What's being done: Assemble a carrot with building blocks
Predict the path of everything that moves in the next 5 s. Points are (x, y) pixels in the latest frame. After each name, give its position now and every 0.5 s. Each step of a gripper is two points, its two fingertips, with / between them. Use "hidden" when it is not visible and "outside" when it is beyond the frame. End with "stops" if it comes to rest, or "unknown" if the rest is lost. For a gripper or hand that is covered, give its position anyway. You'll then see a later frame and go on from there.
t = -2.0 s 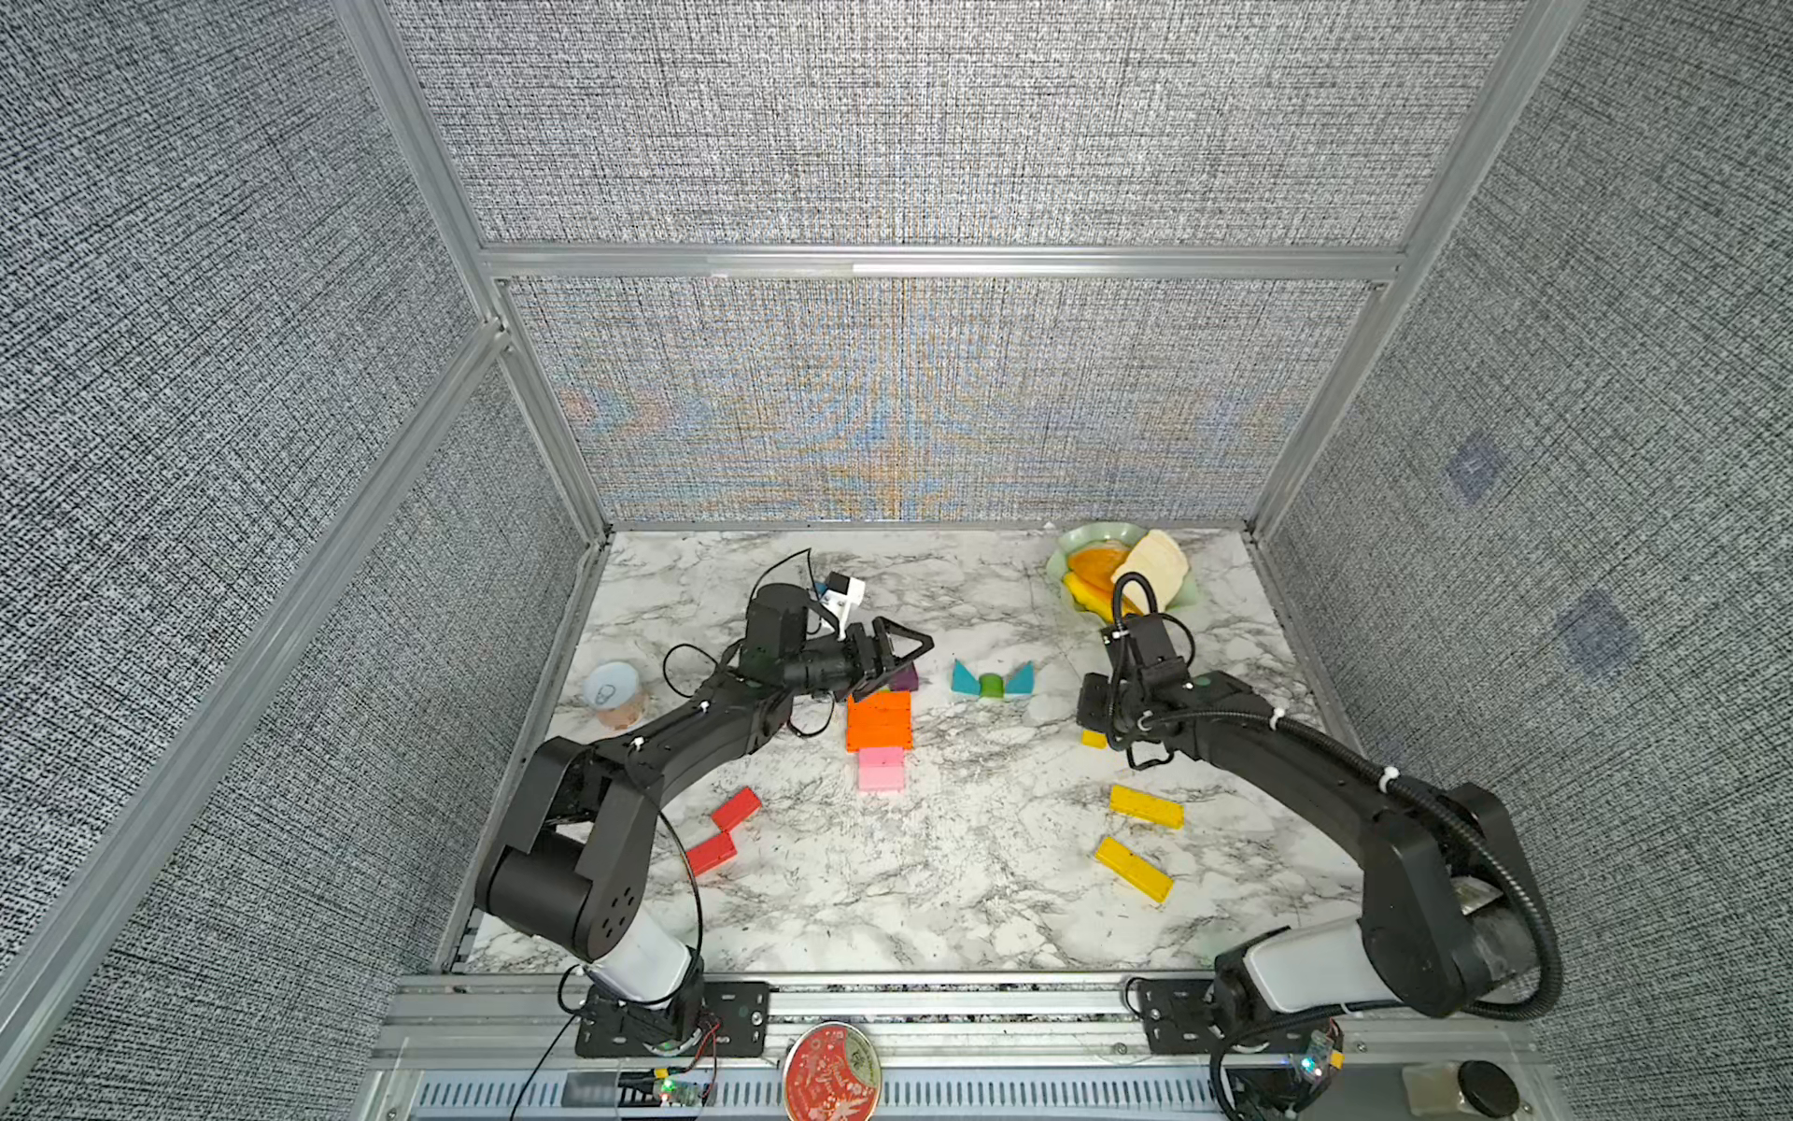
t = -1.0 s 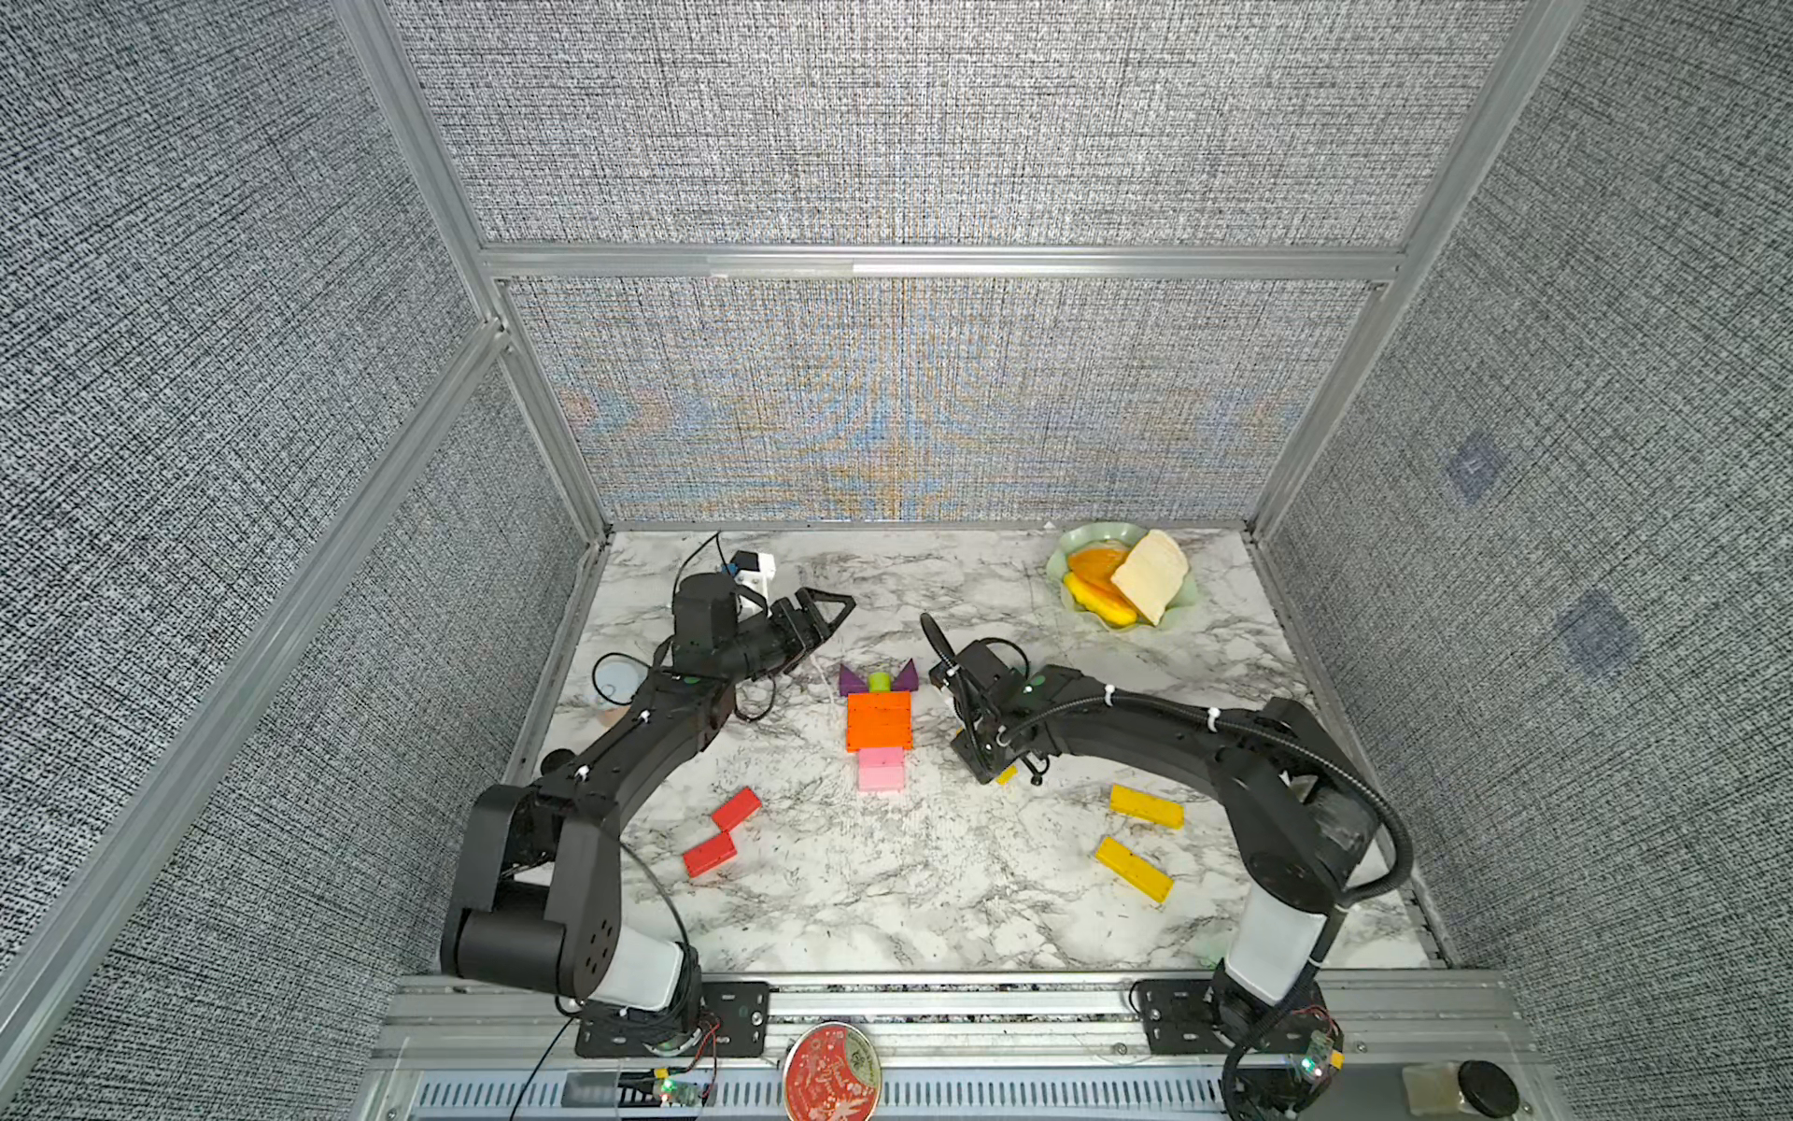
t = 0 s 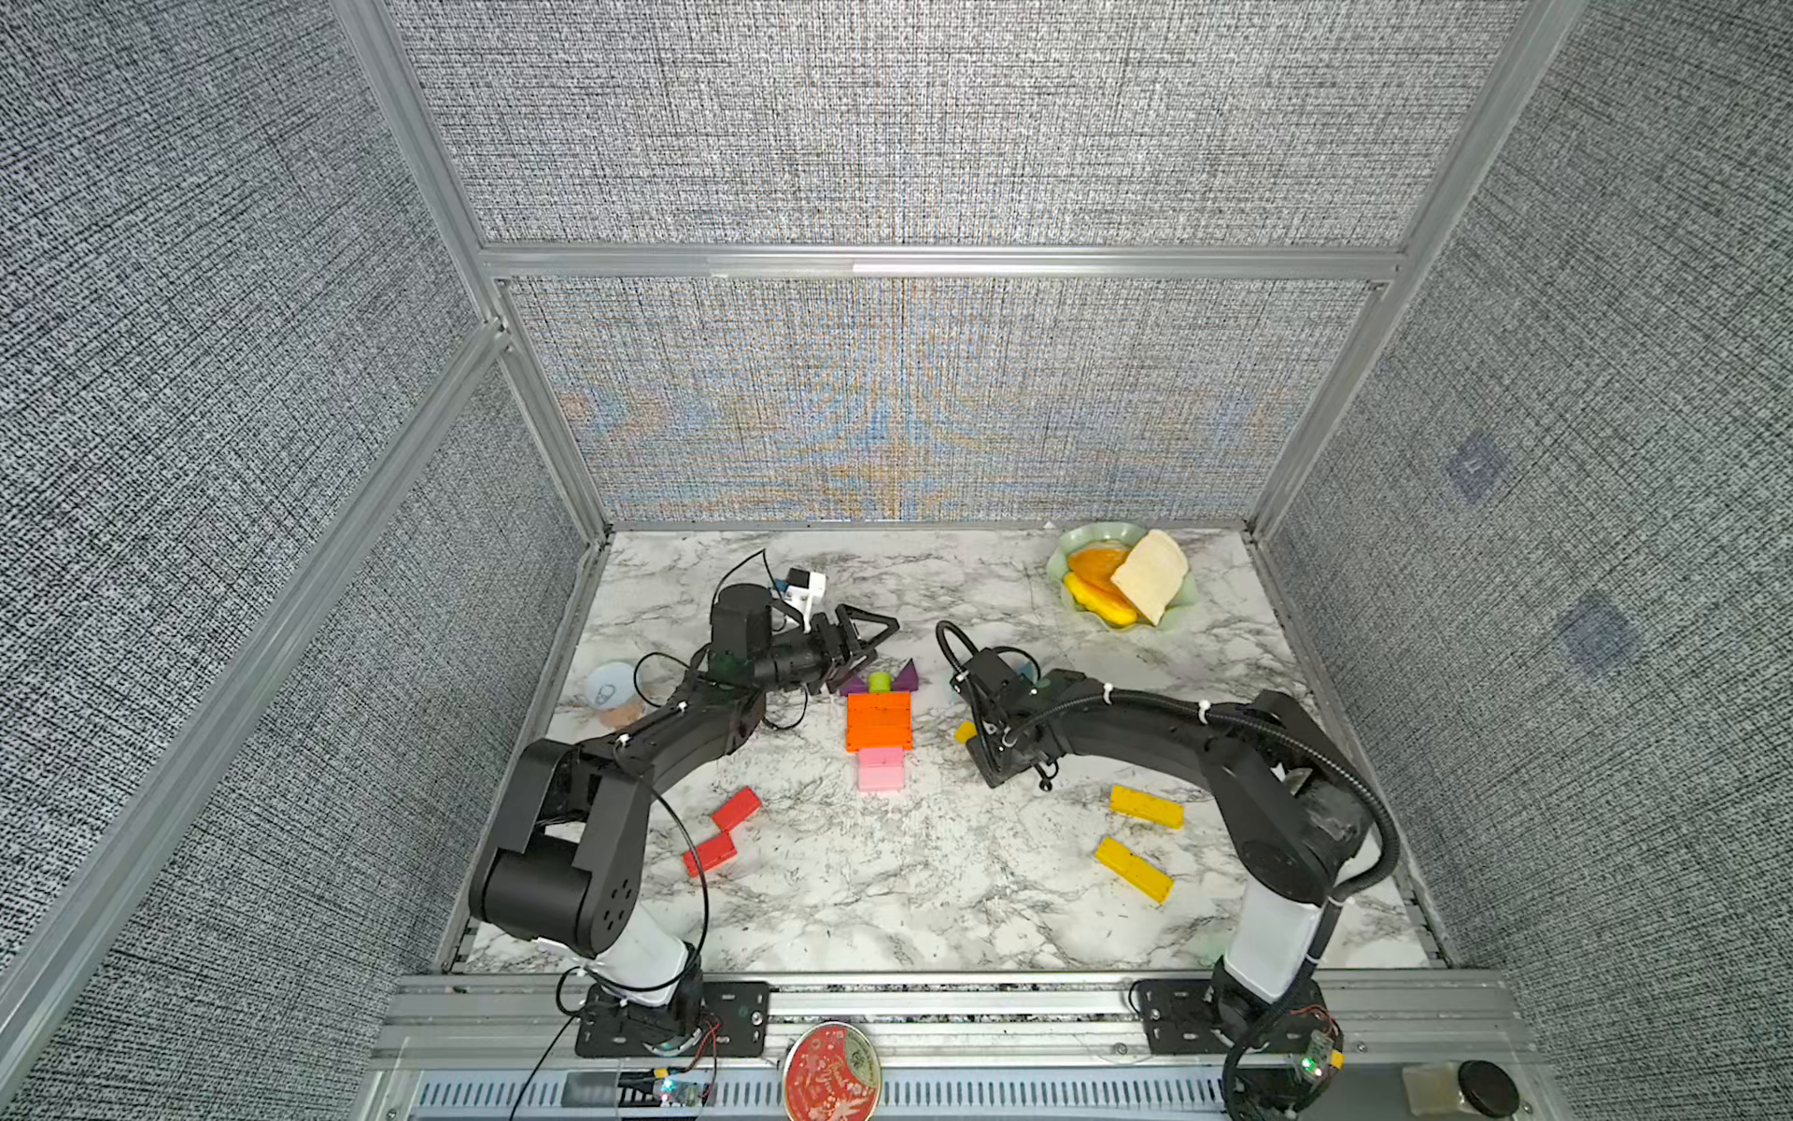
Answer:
robot's left gripper: (877, 652)/(897, 626) (896, 673)/(919, 647) (914, 695)/(939, 670) stops
robot's right gripper: (990, 759)/(1028, 737) (1001, 737)/(1042, 721) (992, 728)/(1038, 714) (997, 722)/(1043, 709) (1012, 723)/(1058, 710) (1005, 715)/(1051, 701) (994, 714)/(1041, 700) (992, 711)/(1039, 697) (991, 710)/(1038, 696) (989, 705)/(1036, 692) (994, 693)/(1045, 681)

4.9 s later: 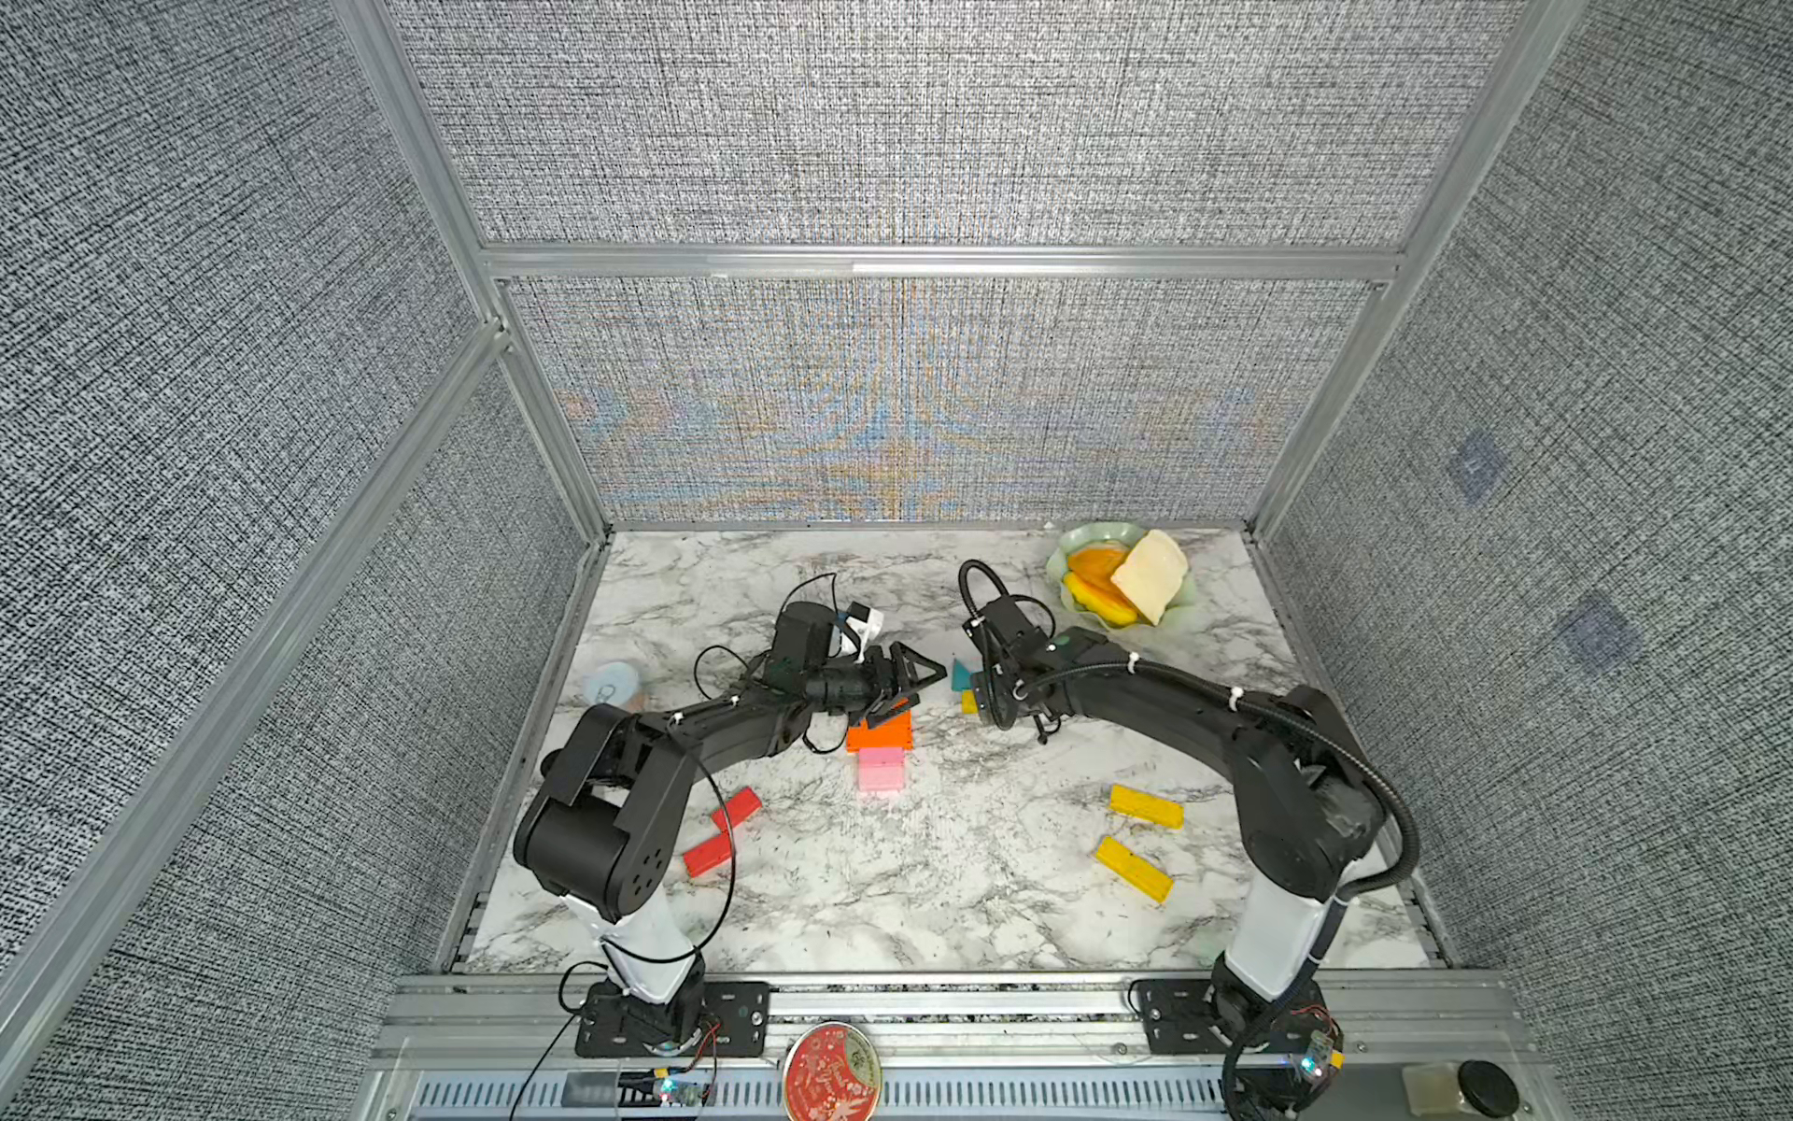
yellow rectangular block: (1146, 807) (1146, 807) (1146, 807) (1146, 807) hidden hidden hidden (995, 731) stops
robot's left gripper: (920, 697)/(945, 673) (940, 709)/(966, 687) (1020, 787)/(1052, 778) (1027, 809)/(1060, 800) (1028, 808)/(1061, 799) (957, 707)/(985, 692) (917, 676)/(945, 658) (917, 678)/(945, 660) (923, 692)/(949, 671) stops
robot's right gripper: (991, 694)/(1040, 682) (1029, 699)/(1082, 691) (1118, 789)/(1192, 803) (1106, 802)/(1175, 823) (1107, 799)/(1172, 819) (1034, 765)/(1097, 773) (967, 728)/(1028, 731) (963, 722)/(1026, 726) (985, 740)/(1050, 737) stops

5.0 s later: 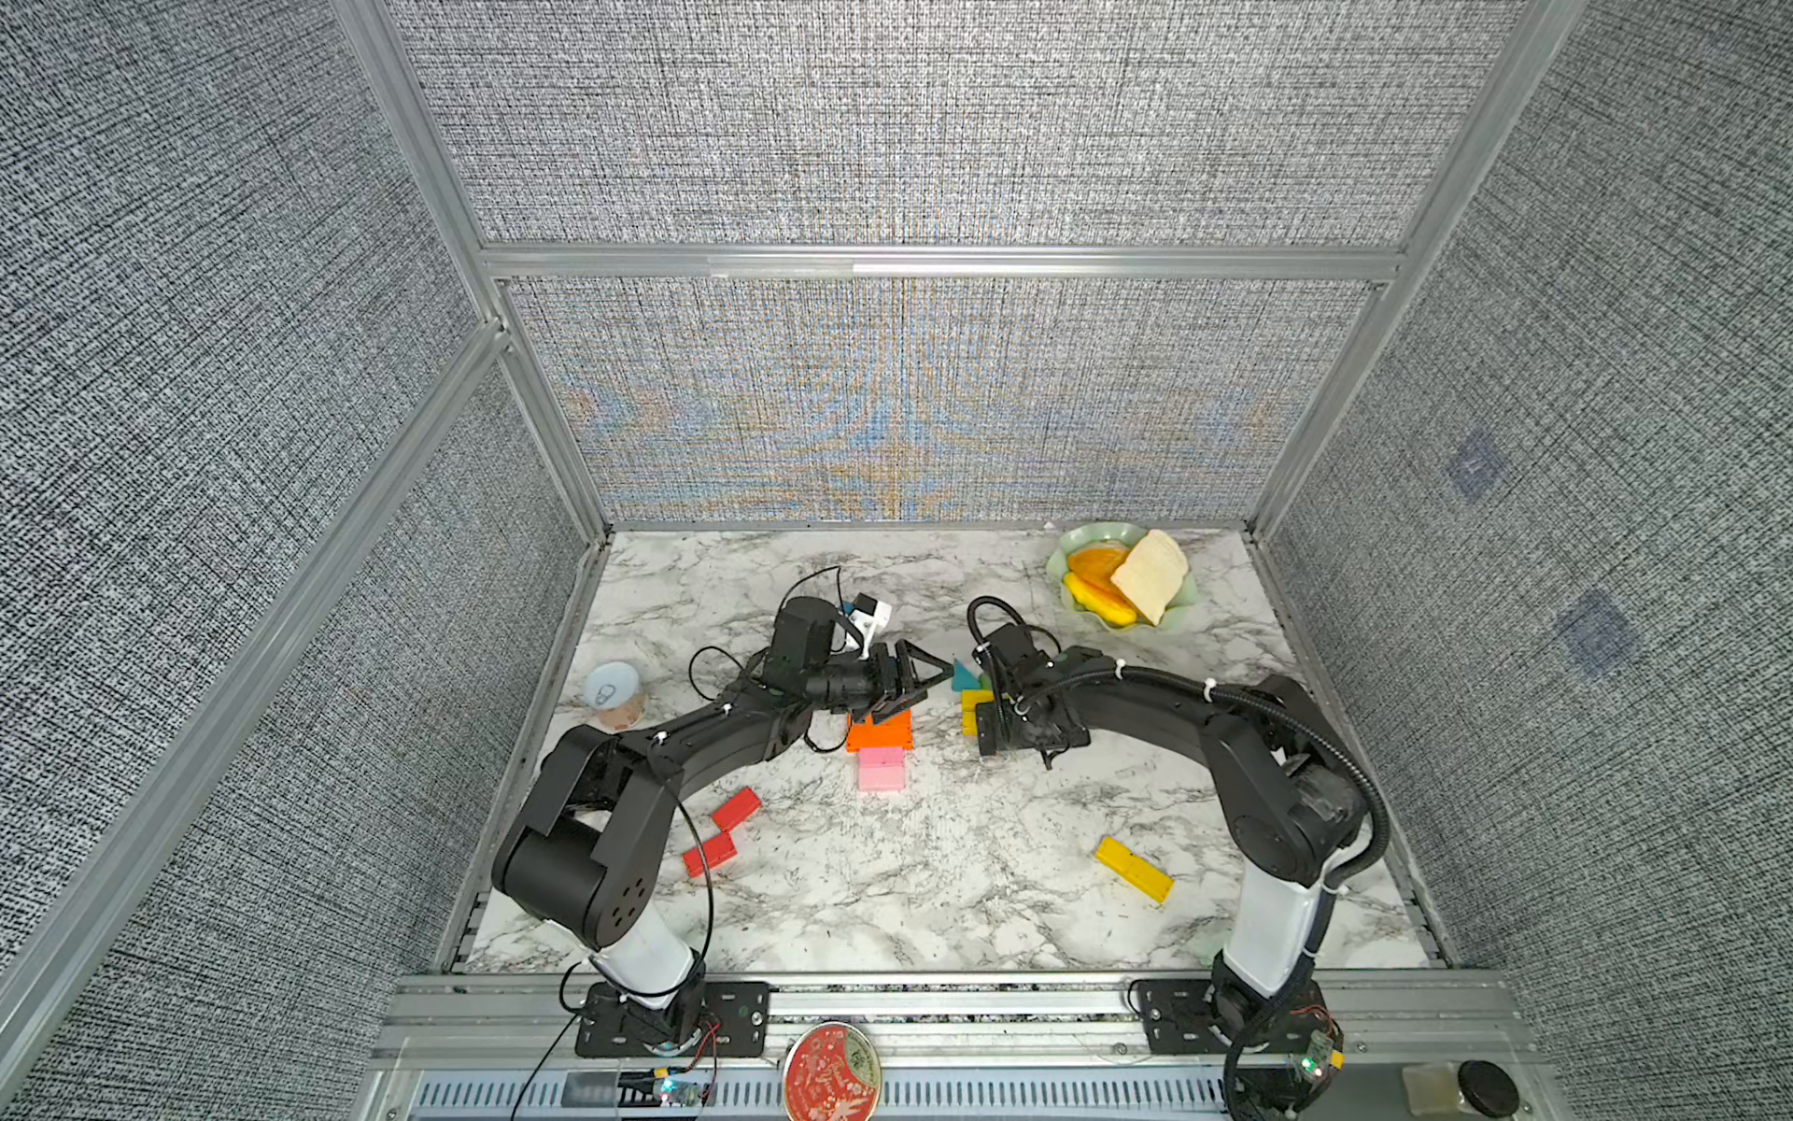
yellow rectangular block: (1135, 869) (1135, 869) (1135, 869) (1135, 869) (1135, 869) (1135, 869) (1135, 869) (1135, 869) hidden (1104, 844) (1104, 844)
robot's left gripper: (927, 691)/(952, 671) (929, 692)/(953, 672) (930, 692)/(954, 672) (930, 691)/(954, 671) (933, 692)/(956, 671) (994, 743)/(1022, 730) (992, 733)/(1021, 723) (993, 732)/(1021, 722) (986, 724)/(1013, 713) (916, 660)/(940, 643) (913, 667)/(938, 649)
robot's right gripper: (993, 735)/(1058, 729) (1000, 740)/(1064, 732) (1005, 735)/(1069, 725) (1005, 729)/(1070, 719) (1021, 737)/(1089, 731) (1098, 818)/(1173, 838) (1105, 849)/(1175, 889) (1095, 853)/(1164, 891) (1079, 835)/(1149, 868) (1014, 767)/(1085, 780) (1078, 799)/(1146, 816)

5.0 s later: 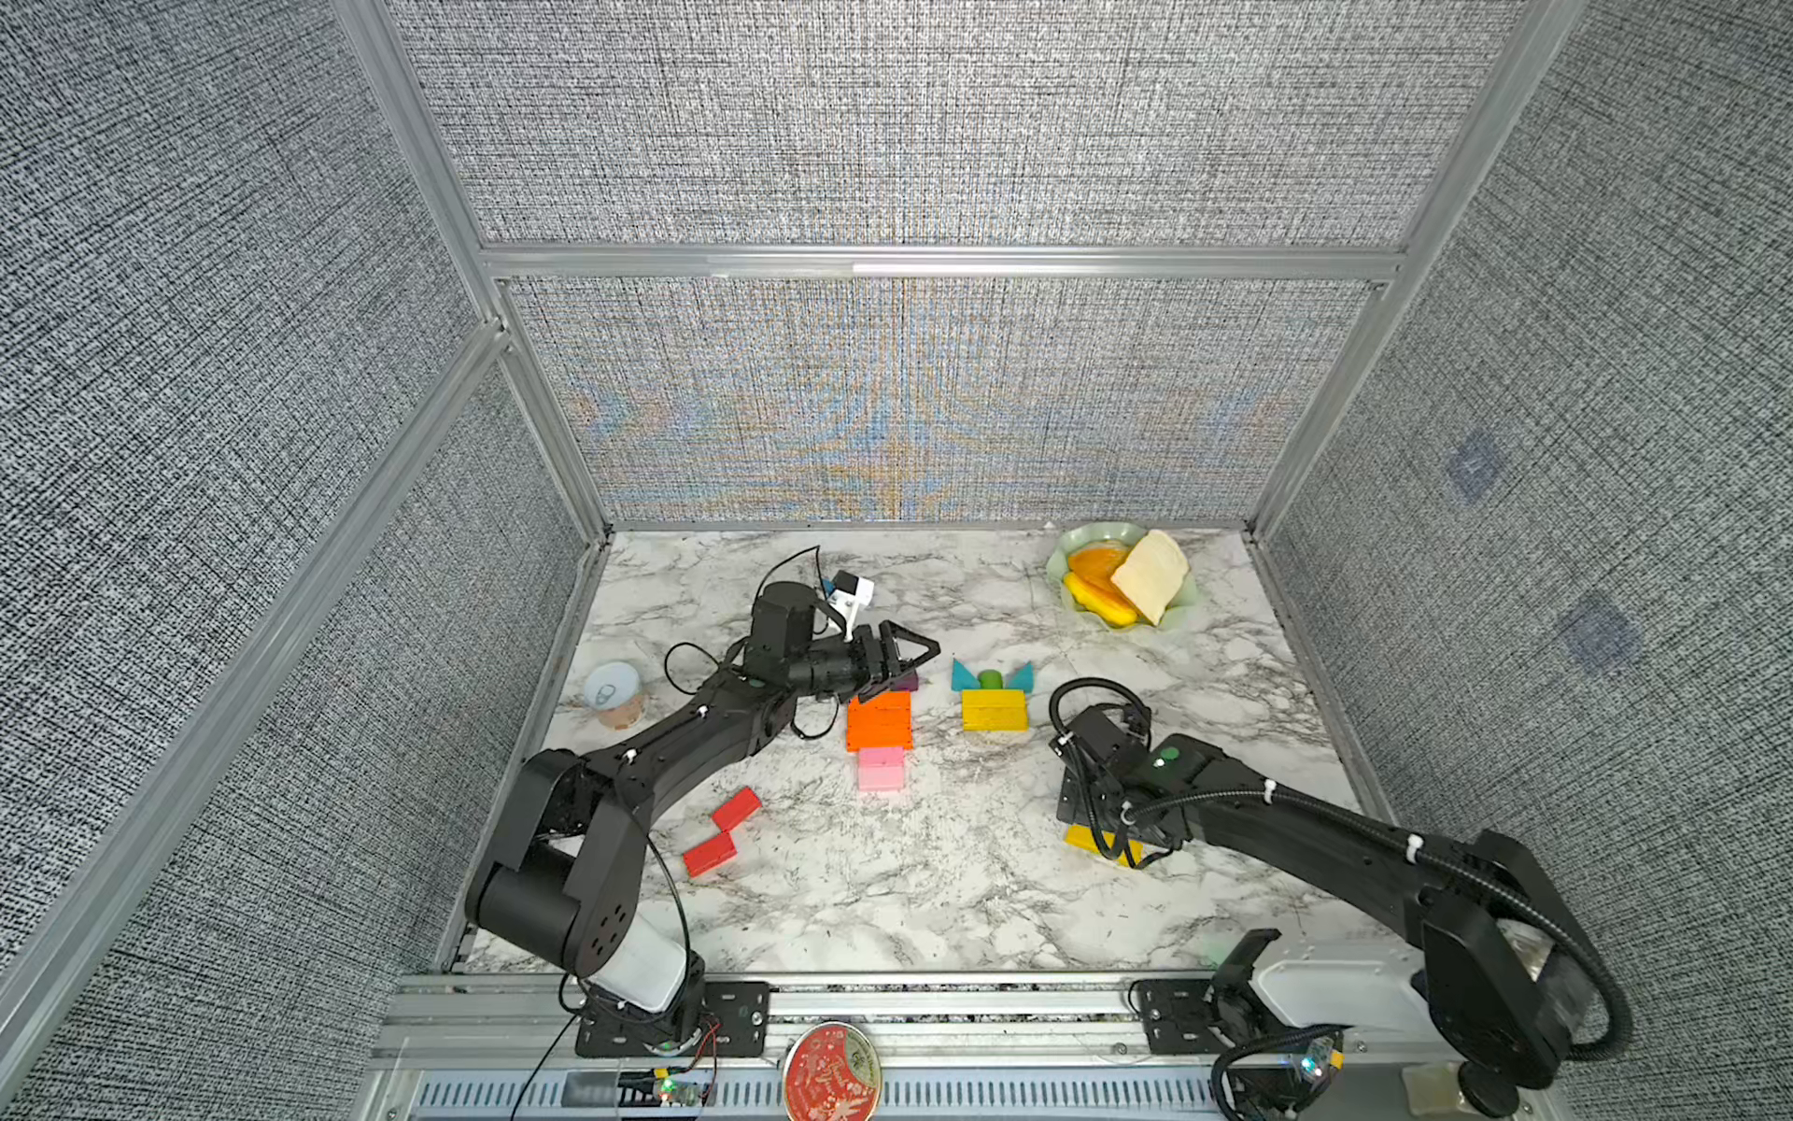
yellow rectangular block: (1104, 844) (1101, 844) hidden hidden hidden (1066, 879) (1034, 832) (999, 801) (987, 782) (983, 773) hidden
robot's left gripper: (913, 667)/(938, 649) (913, 671)/(938, 652) (913, 666)/(937, 648) (913, 671)/(938, 653) (916, 671)/(939, 651) (918, 670)/(941, 651) (912, 656)/(935, 638) (873, 640)/(896, 619) stops
robot's right gripper: (1076, 799)/(1146, 816) (1080, 809)/(1152, 828) (1082, 834)/(1155, 859) (1064, 835)/(1134, 860) (1058, 851)/(1114, 865) (1056, 880)/(1072, 878) (1011, 822)/(1028, 817) (987, 803)/(1001, 794) (986, 800)/(1026, 773) (1007, 769)/(1052, 752) (958, 779)/(1019, 756)

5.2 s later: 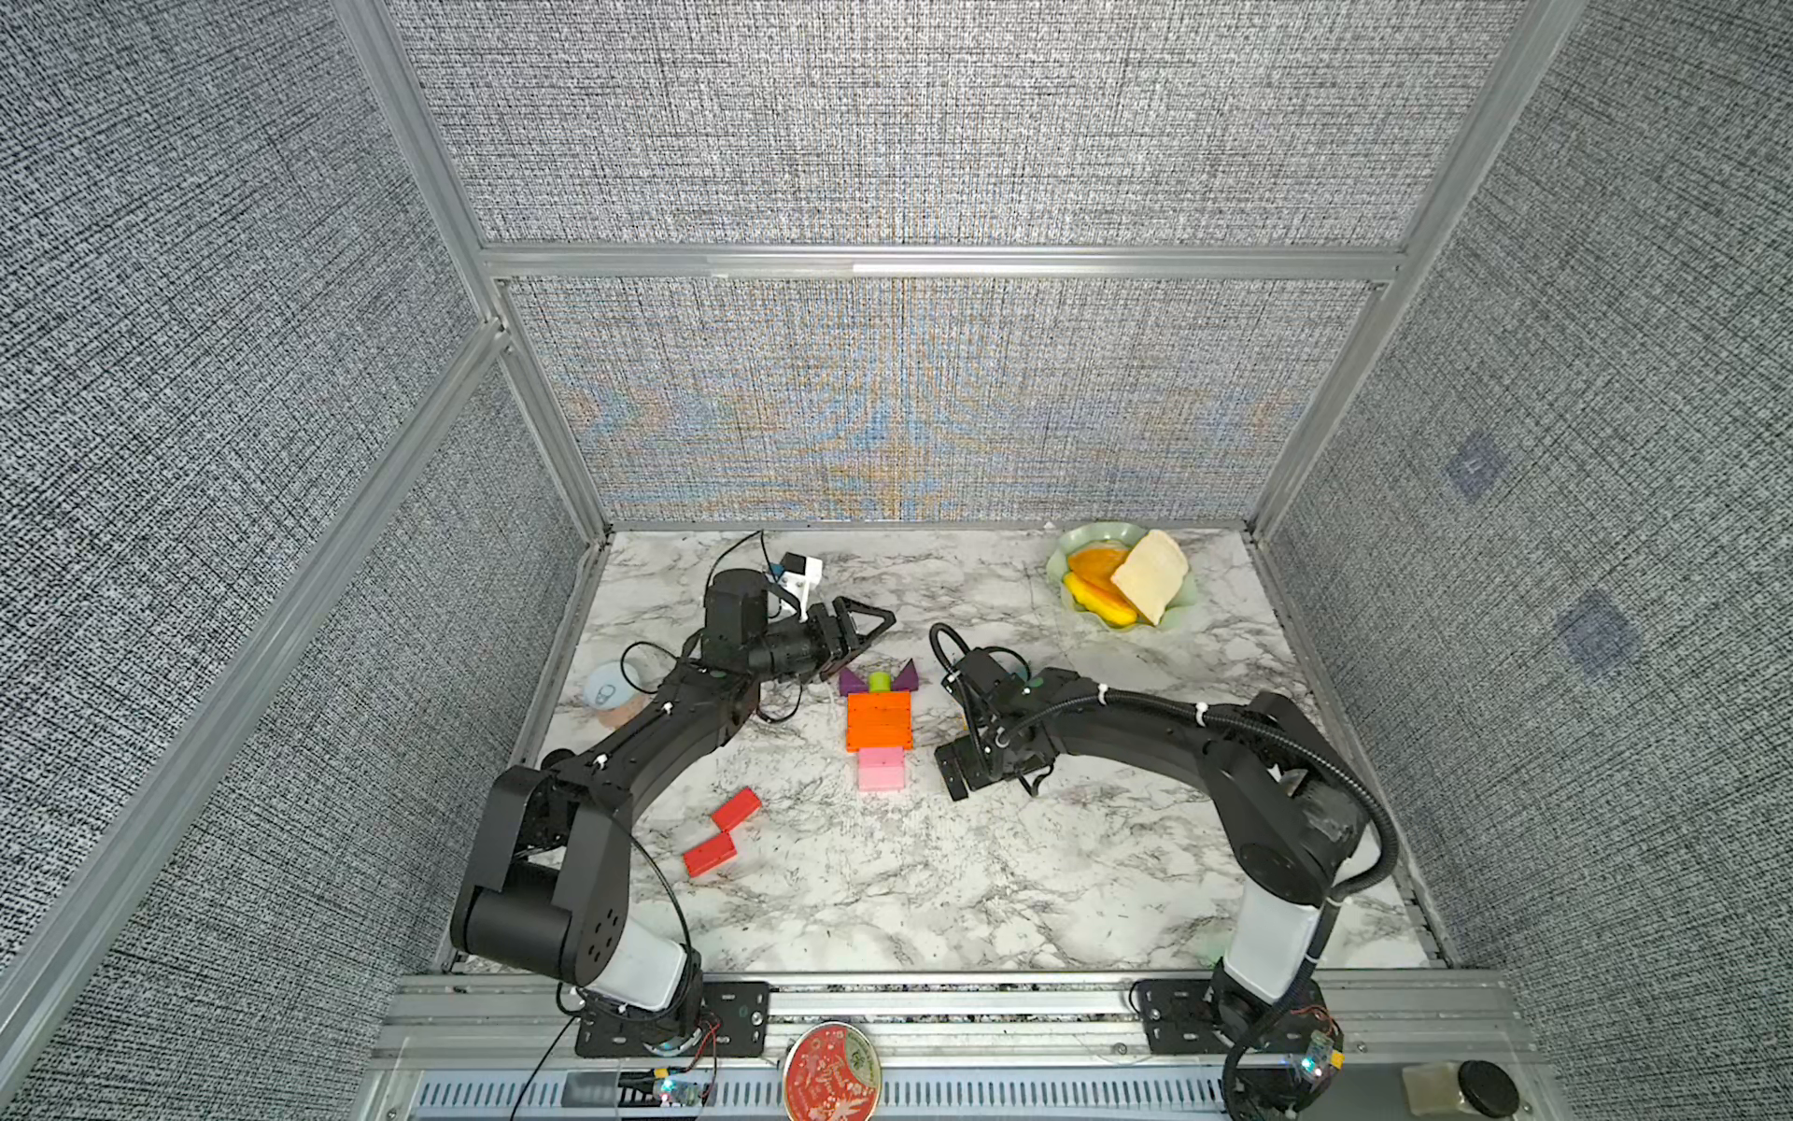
robot's right gripper: (950, 781)/(1009, 758) (948, 780)/(1008, 756) (972, 757)/(1033, 748) (971, 748)/(1032, 746) (967, 739)/(1032, 739) (987, 740)/(1044, 736) (1000, 759)/(1039, 752) (994, 757)/(1032, 750) stops

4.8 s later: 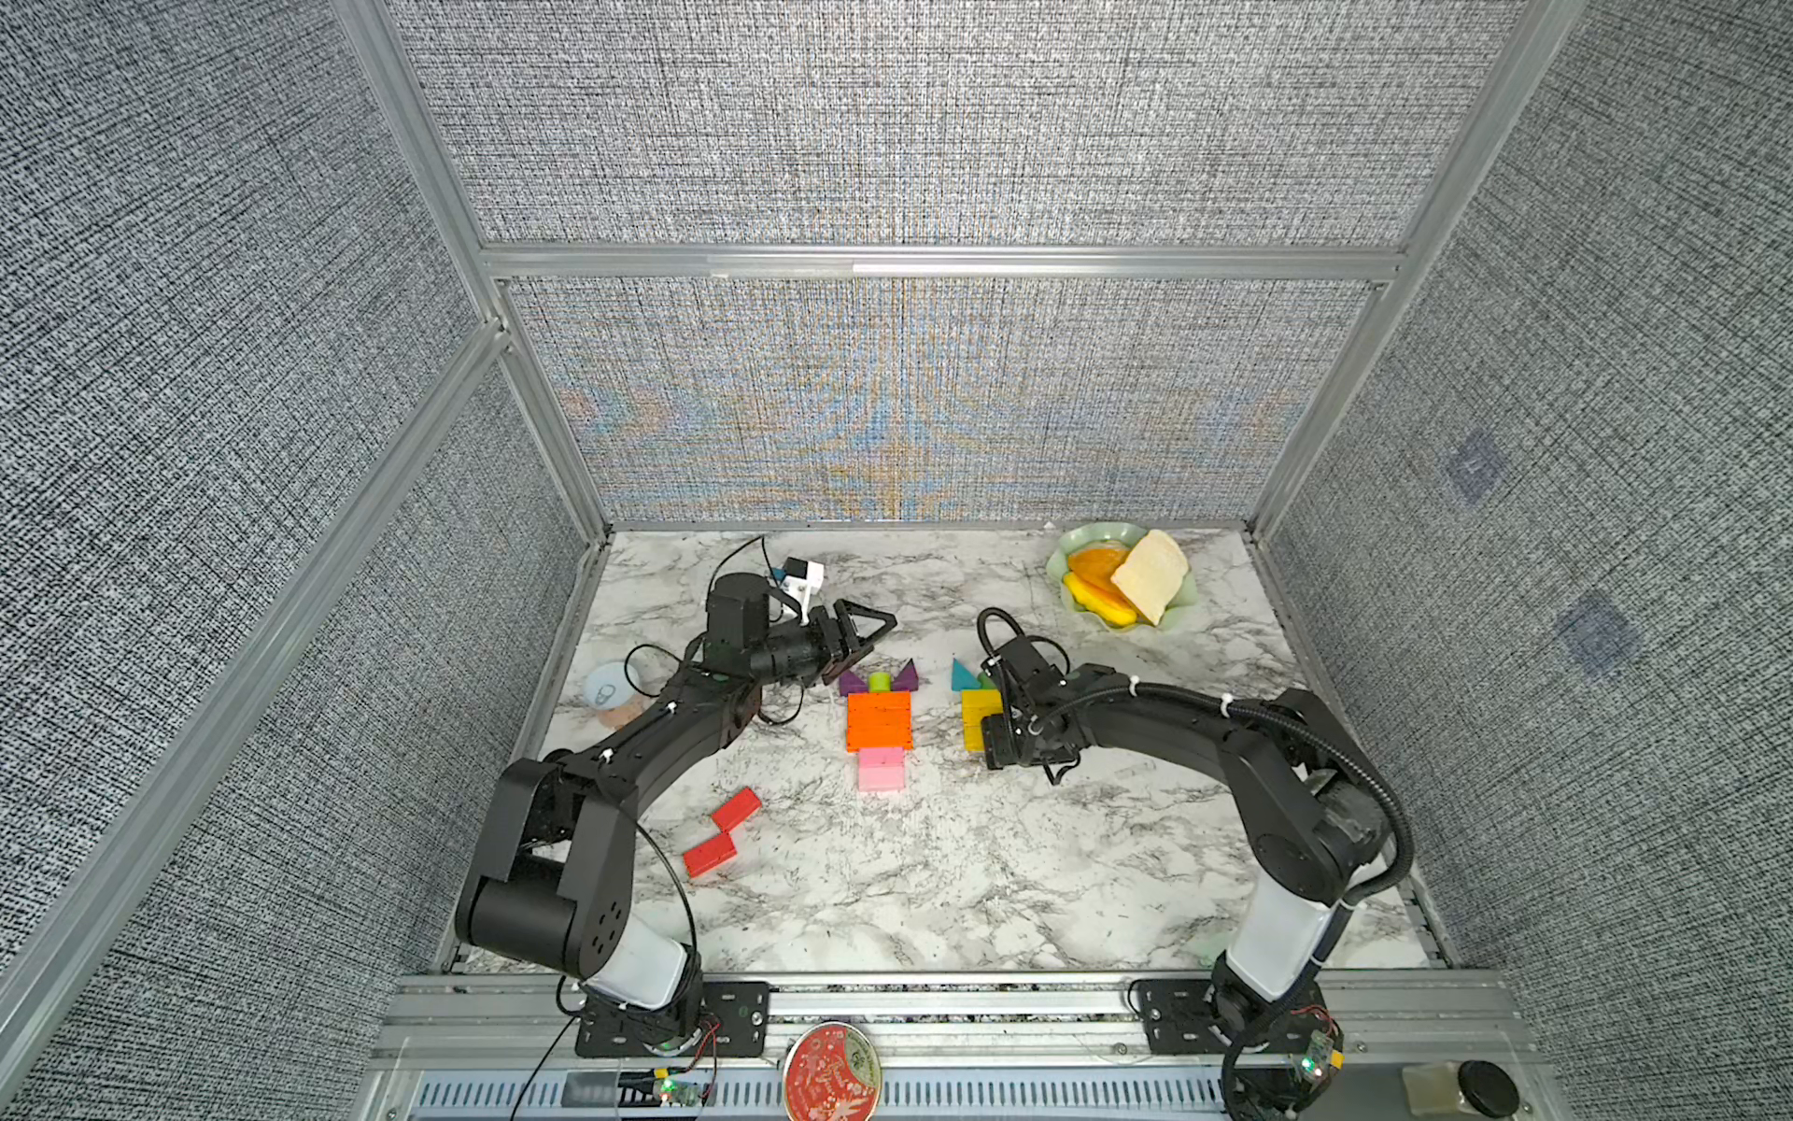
red rectangular block: (737, 807) (737, 807) (737, 807) (737, 807) (735, 809) (731, 813) (731, 815) (742, 796) (826, 776) (944, 804) (965, 801)
robot's left gripper: (873, 643)/(894, 621) (794, 616)/(838, 587) (713, 784)/(770, 745) (709, 841)/(765, 806) (707, 835)/(759, 804) (703, 835)/(751, 800) (704, 835)/(742, 804) (722, 805)/(759, 774) (803, 780)/(844, 759) (919, 798)/(965, 791) (966, 788)/(1011, 788)
robot's right gripper: (990, 751)/(1035, 746) (992, 720)/(1046, 710) (1012, 720)/(1079, 705) (1014, 723)/(1081, 708) (1014, 732)/(1080, 716) (1009, 734)/(1074, 717) (1007, 735)/(1071, 717) (1006, 736)/(1071, 718) (1037, 720)/(1106, 712) (1073, 707)/(1144, 712) (1087, 708)/(1160, 716)

